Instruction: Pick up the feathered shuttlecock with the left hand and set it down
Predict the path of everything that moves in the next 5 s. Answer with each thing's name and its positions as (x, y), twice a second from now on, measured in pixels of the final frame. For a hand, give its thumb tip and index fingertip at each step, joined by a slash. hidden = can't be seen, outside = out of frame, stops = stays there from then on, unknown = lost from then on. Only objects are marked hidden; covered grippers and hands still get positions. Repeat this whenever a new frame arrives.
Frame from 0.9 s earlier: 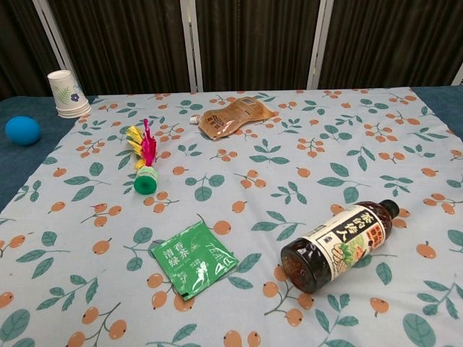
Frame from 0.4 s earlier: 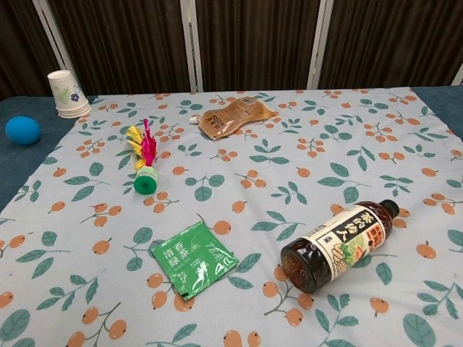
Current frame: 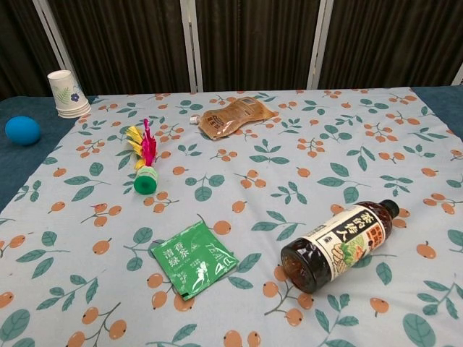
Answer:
feathered shuttlecock: (144, 157) (144, 157) (144, 157) (144, 157) (144, 157) (142, 158) (141, 159) (141, 160) (141, 160) (141, 158) (146, 145)
left robot hand: outside outside (72, 122)/(97, 96) (129, 126)/(142, 114) (149, 134)/(161, 122) (138, 134)/(147, 126) (132, 134)/(138, 128) (132, 135)/(135, 130) (132, 135)/(134, 131) (134, 129)/(136, 125) (143, 109)/(146, 106)

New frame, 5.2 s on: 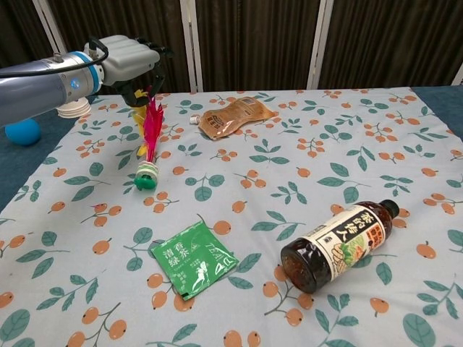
feathered shuttlecock: (148, 137) (143, 110) (124, 95) (126, 121) (130, 132) (112, 165) (113, 165) (106, 169) (77, 182) (82, 175) (82, 174)
left robot hand: (148, 100)/(151, 96) (139, 73)/(143, 68) (117, 51)/(122, 46) (98, 89)/(103, 83) (101, 108)/(104, 103) (102, 129)/(106, 124) (100, 130)/(103, 125) (94, 131)/(105, 118) (86, 132)/(127, 88) outside outside

